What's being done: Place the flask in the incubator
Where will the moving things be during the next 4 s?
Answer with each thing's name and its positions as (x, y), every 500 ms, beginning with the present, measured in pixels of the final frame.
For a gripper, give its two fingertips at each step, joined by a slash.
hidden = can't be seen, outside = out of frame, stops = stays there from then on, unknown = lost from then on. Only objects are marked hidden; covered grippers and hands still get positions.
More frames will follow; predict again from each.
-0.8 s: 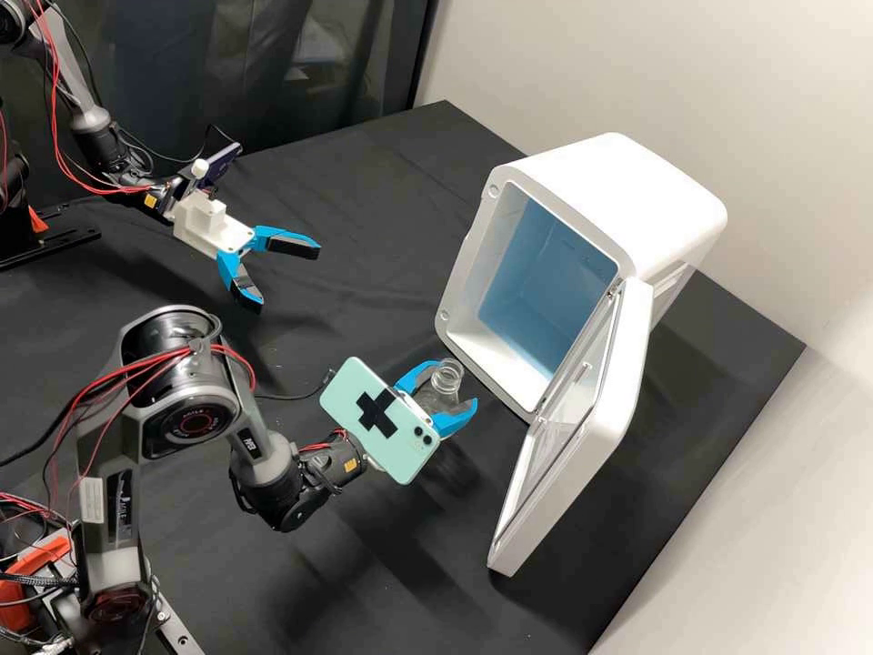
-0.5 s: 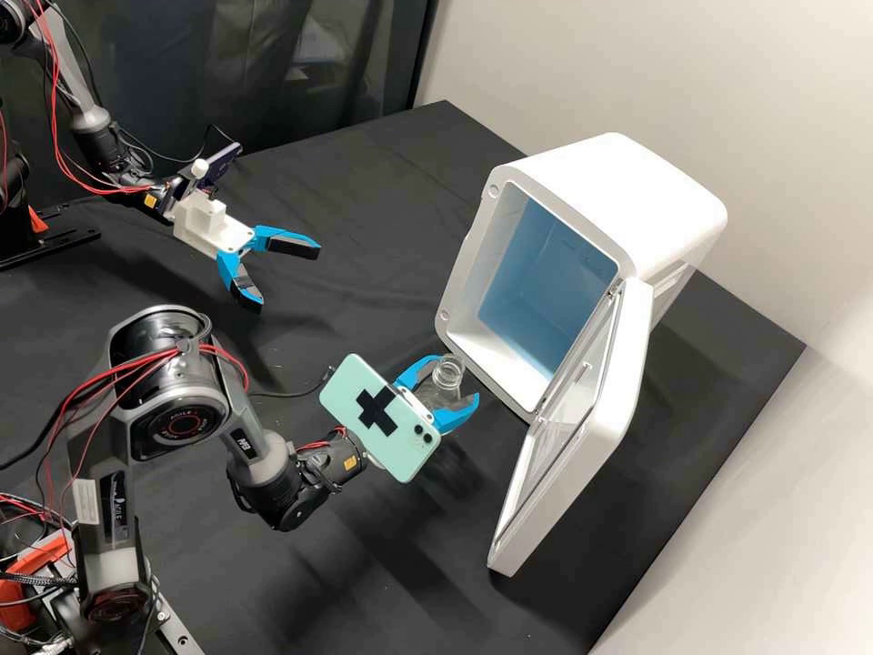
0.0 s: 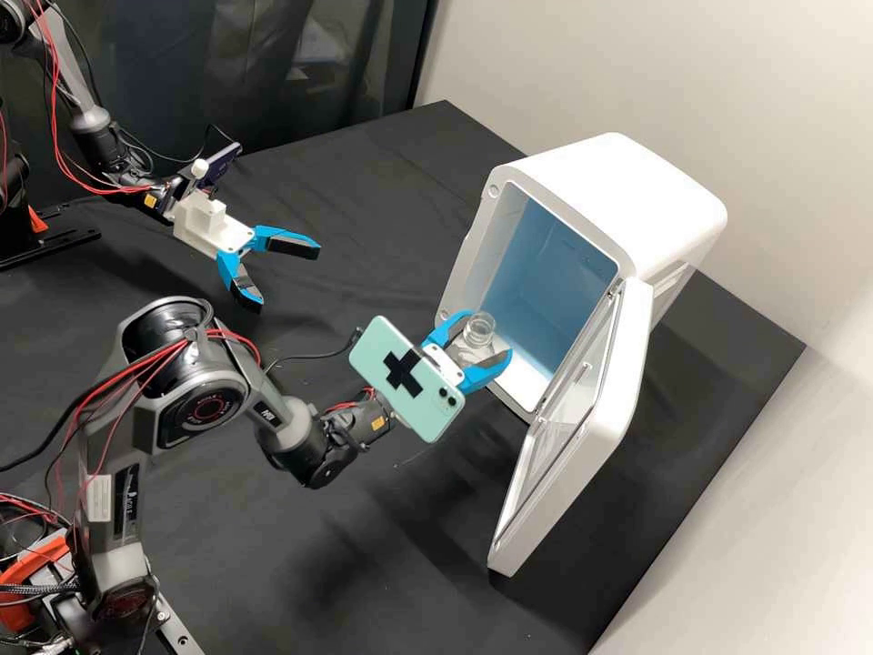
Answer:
clear glass flask: (472, 344) (485, 300) (501, 306) (515, 312) (527, 317) (519, 330) (518, 332) (521, 336) (521, 340)
left gripper: (319, 252)/(261, 307) (316, 261)/(251, 315) (315, 267)/(245, 320) stops
right gripper: (473, 313)/(511, 351) (489, 269)/(524, 303) (503, 278)/(536, 311) (517, 285)/(549, 317) (530, 291)/(561, 323) (521, 303)/(552, 334) (520, 303)/(552, 334) (515, 297)/(560, 348) (515, 296)/(569, 359)

